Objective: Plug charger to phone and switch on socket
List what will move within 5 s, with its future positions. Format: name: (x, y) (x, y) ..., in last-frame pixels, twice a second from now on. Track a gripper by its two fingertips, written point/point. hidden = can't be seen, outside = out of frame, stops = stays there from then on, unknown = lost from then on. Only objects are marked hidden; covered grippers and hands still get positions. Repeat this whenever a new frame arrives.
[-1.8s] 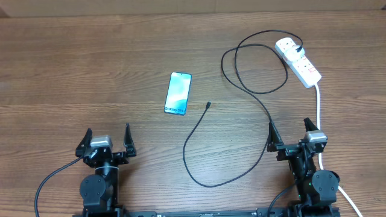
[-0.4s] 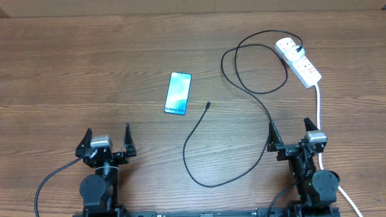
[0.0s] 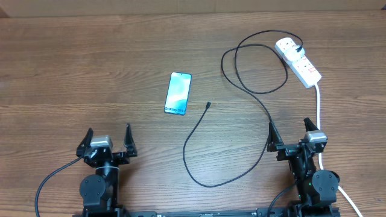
robot's left gripper: (94, 129)/(127, 126) (111, 118)/(125, 121) (90, 115)/(112, 112) (105, 89)/(136, 79) (130, 84)/(166, 80) (152, 83)/(183, 80) (159, 90)/(186, 91) (166, 91)/(192, 93) (167, 89)/(193, 91) (167, 92)/(193, 94) (165, 93)/(191, 96)

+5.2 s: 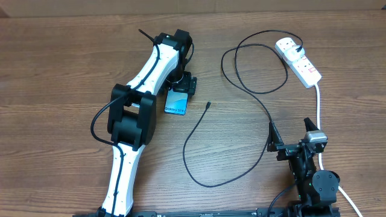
blue-screen Galaxy smartphone: (178, 93) (178, 93) (178, 93) (178, 94) (179, 94) (182, 96) (187, 100) (193, 87) (196, 76) (198, 70) (199, 65)
robot's left gripper: (165, 94)/(190, 96) (167, 95)/(187, 97) (167, 95)/(192, 98) (168, 95)/(191, 98) (170, 96)/(189, 98) (169, 100)/(187, 102) (177, 104)/(195, 102) (190, 96)/(202, 83) (195, 78)/(199, 60) (197, 73)/(199, 53) (197, 73)/(199, 53)
robot's right gripper: (273, 123)/(306, 119) (273, 123)/(306, 119) (273, 123)/(306, 119) (273, 123)/(306, 119) (273, 123)/(306, 119) (273, 123)/(306, 119) (273, 123)/(306, 119) (273, 123)/(306, 119) (273, 123)/(306, 119) (253, 143)/(270, 121) (265, 119)/(289, 117)

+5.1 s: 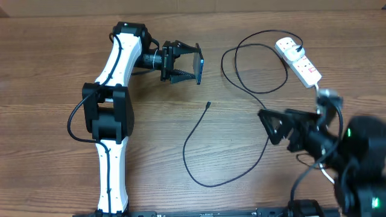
robot's left gripper: (197, 72)/(199, 53) (197, 73)/(199, 53) (198, 73)/(199, 54) (202, 75)/(204, 56) (202, 75)/(204, 56) (202, 75)/(204, 56) (202, 75)/(204, 56) (202, 75)/(204, 56) (202, 75)/(204, 56) (202, 75)/(204, 54) (201, 76)/(203, 46)
robot's right gripper: (261, 115)/(285, 112) (241, 118)/(271, 119) (207, 97)/(241, 89) (195, 74)/(220, 73) (203, 71)/(216, 71) (204, 71)/(214, 71) (206, 70)/(215, 70) (206, 72)/(213, 72) (209, 71)/(210, 71) (211, 69)/(211, 69) (215, 67)/(215, 67)

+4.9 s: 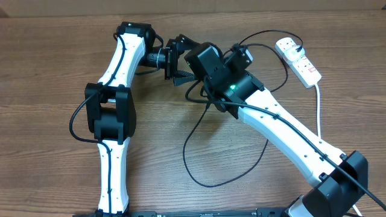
blue-screen Galaxy smartphone: hidden hidden hidden hidden hidden (205, 63) (172, 55) (143, 61) (133, 74) stops
robot's left gripper: (201, 75)/(203, 47) (201, 73)/(203, 50) (201, 69)/(202, 53) (202, 63)/(202, 58) (202, 61)/(202, 60) (200, 62)/(200, 62) (191, 66)/(191, 66) (136, 62)/(136, 62) (133, 74)/(133, 74) stops
robot's right gripper: (215, 67)/(215, 67) (210, 70)/(210, 70) (208, 70)/(208, 70) (206, 68)/(206, 68) (206, 68)/(206, 68) (205, 45)/(221, 73) (225, 63)/(256, 74) (212, 92)/(237, 99) (205, 108)/(218, 112) (208, 106)/(218, 109) (207, 105)/(216, 108)

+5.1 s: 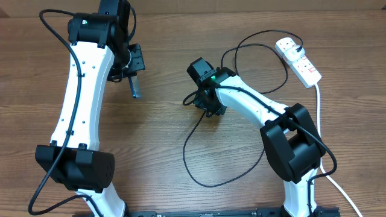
blue-screen Galaxy smartphone: (133, 74) (133, 74) (133, 74) (135, 72) (143, 64) (154, 38) (159, 40) (160, 47) (163, 51) stops
robot's left gripper: (132, 74)/(133, 74) (132, 74)/(133, 74) (132, 74)/(133, 74) (132, 74)/(133, 74) (139, 70)/(139, 69) (154, 36)/(154, 36) (163, 43)/(163, 43) (164, 48)/(164, 48) (167, 52)/(167, 52) stops
robot's right gripper: (207, 105)/(216, 108) (209, 109)/(216, 111) (209, 110)/(214, 112) (209, 111)/(212, 111) (206, 109)/(206, 109) (195, 92)/(195, 92) (181, 103)/(181, 103) (176, 103)/(176, 103) stops

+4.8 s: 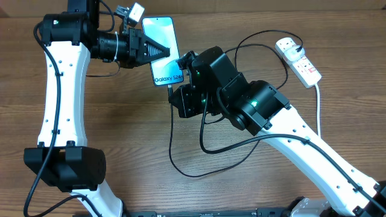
blue-screen Galaxy smartphone: (163, 51) (162, 51) (162, 51) (162, 52) (161, 53) (160, 54) (159, 57) (159, 62) (159, 67) (176, 74) (191, 80)
black charger cable plug: (170, 90) (170, 90) (169, 89) (170, 90) (168, 91) (167, 93) (165, 95) (163, 99) (161, 102) (177, 104) (191, 106)
robot's left gripper: (167, 52)/(167, 52) (166, 53)/(166, 53) (167, 52)/(167, 52) (167, 52)/(167, 52) (167, 54)/(167, 54) (165, 56)/(165, 56) (164, 60)/(164, 60) (156, 65)/(156, 65) (156, 71)/(156, 71) (184, 72)/(184, 72) (192, 82)/(192, 82)
robot's right gripper: (177, 101)/(177, 101) (177, 101)/(177, 101) (176, 101)/(176, 101) (177, 100)/(177, 100) (176, 100)/(176, 100) (174, 100)/(174, 100) (161, 101)/(178, 95) (184, 93)/(213, 89) (243, 79)/(274, 87) (270, 73)/(300, 86) (271, 75)/(301, 87)

